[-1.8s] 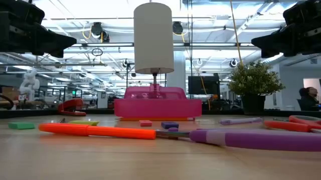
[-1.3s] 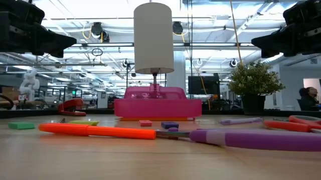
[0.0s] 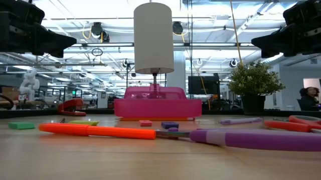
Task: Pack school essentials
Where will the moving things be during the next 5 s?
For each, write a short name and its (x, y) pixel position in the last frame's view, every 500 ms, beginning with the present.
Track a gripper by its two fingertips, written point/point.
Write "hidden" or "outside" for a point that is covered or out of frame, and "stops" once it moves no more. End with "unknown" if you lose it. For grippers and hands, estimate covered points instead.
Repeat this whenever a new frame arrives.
robot's left gripper: (75, 40)/(73, 40) (75, 40)/(73, 40) (75, 40)/(73, 40) (75, 41)/(73, 40) (75, 40)/(73, 40) (75, 40)/(73, 40) (75, 40)/(73, 40) (76, 39)/(74, 38) (75, 27)/(73, 26) outside outside
robot's right gripper: (254, 48)/(254, 48) (254, 48)/(254, 48) (251, 43)/(251, 43) (251, 31)/(251, 31) (247, 0)/(247, 0) outside outside outside outside outside (224, 2)/(224, 2)

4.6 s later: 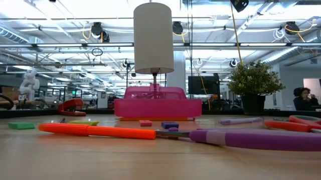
light purple pen: (241, 121) (241, 121) (241, 121) (241, 121) (241, 121) (244, 121) (244, 120) (229, 107) (197, 84) (178, 74) (167, 90)
robot's left gripper: outside outside (106, 12)/(105, 11) (115, 40)/(114, 39) (124, 61)/(123, 61) (142, 93)/(142, 92) (144, 106)/(144, 107) (146, 106)/(146, 106) (146, 102)/(146, 102) (123, 84)/(123, 84) (105, 83)/(105, 82)
robot's right gripper: outside (224, 11)/(224, 11) (236, 71)/(236, 72) (243, 107)/(233, 107) (242, 112)/(234, 111) (247, 121)/(242, 121) (244, 122)/(242, 122) (227, 107)/(226, 107) (189, 78)/(189, 78) (174, 70)/(174, 70) (165, 89)/(165, 89)

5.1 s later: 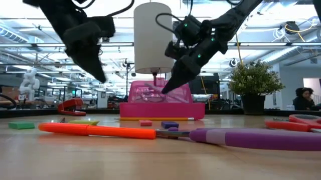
light purple pen: (166, 93) (165, 101) hidden hidden hidden hidden hidden hidden hidden hidden hidden
robot's left gripper: (108, 84)/(108, 83) (107, 96)/(108, 96) (111, 101)/(112, 102) (113, 112)/(114, 114) (120, 120)/(121, 122) (115, 126)/(115, 126) (110, 122)/(110, 122) (119, 102)/(119, 102) (124, 109)/(124, 109) (126, 131)/(127, 132) (134, 101)/(134, 101)
robot's right gripper: (166, 92)/(166, 92) (167, 100)/(167, 100) (167, 92)/(167, 91) (191, 48)/(187, 50) (209, 43)/(205, 44) stops

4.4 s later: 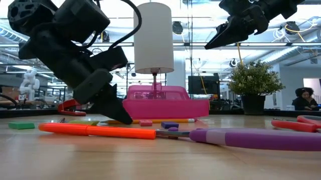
yellow pencil: (149, 121) (150, 121) (150, 121) (151, 120) (152, 120) (152, 117) (153, 94) (160, 80) (162, 92) hidden hidden
robot's left gripper: (127, 130)/(127, 132) (131, 111)/(131, 111) (140, 70)/(140, 70) (118, 105)/(119, 105) (129, 127)/(130, 129) (124, 131)/(124, 131) (131, 94)/(131, 93) (144, 80)/(145, 80) (146, 103)/(146, 103) (145, 95)/(146, 94) (96, 86)/(90, 86)
robot's right gripper: (211, 45)/(207, 46) (211, 45)/(207, 46) (212, 46)/(208, 47) (213, 48)/(209, 49) (212, 47)/(208, 48) (213, 48)/(209, 49) (213, 48)/(209, 49) (213, 48)/(209, 49) (213, 48)/(208, 49) (214, 46)/(209, 49) (244, 62)/(235, 66)

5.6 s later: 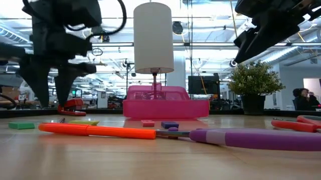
black pencil: (62, 121) (64, 122) (67, 122) (83, 106) (108, 81) (141, 63) (159, 68) (162, 87) (162, 94) hidden hidden
red-handled scissors: (308, 125) (308, 125) (308, 125) (308, 125) (308, 125) (308, 125) (308, 125) (308, 125) (308, 125) (303, 125) (295, 125)
yellow eraser: (84, 123) (85, 123) (91, 123) (97, 123) stops
robot's left gripper: (63, 108)/(48, 109) (57, 129)/(50, 130) (53, 129)/(50, 130) (69, 110)/(66, 110) (101, 81)/(100, 81) (132, 68)/(131, 68) (151, 76)/(151, 76) (151, 95)/(151, 95) (148, 102)/(149, 102) (147, 103)/(148, 105) (151, 89)/(152, 89)
robot's right gripper: (248, 54)/(238, 60) (252, 60)/(242, 66) (259, 76)/(249, 80) (248, 71)/(239, 74) (203, 39)/(202, 43) (183, 45)/(184, 48) (216, 49)/(213, 50) (260, 69)/(252, 74) (285, 90)/(269, 91) (296, 113)/(274, 111) (295, 125)/(284, 124)

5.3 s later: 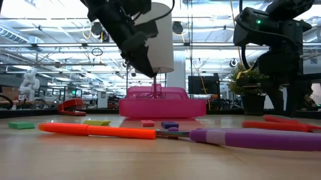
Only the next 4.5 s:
black pencil: (288, 120) (290, 120) (283, 110) (235, 75) (194, 58) (179, 76) (164, 94) hidden hidden hidden
robot's left gripper: (153, 75)/(154, 75) (148, 57)/(149, 56) (141, 60)/(142, 59) (125, 61)/(125, 61) (93, 70)/(90, 69) (37, 72)/(26, 71) outside outside outside outside
robot's right gripper: (289, 125)/(287, 125) (287, 116)/(285, 116) (279, 105)/(279, 104) (237, 73)/(237, 73) (195, 57)/(195, 57) (168, 83)/(168, 83) (165, 96)/(165, 96) (167, 94)/(165, 94) (190, 50)/(187, 52) (227, 49)/(221, 52)

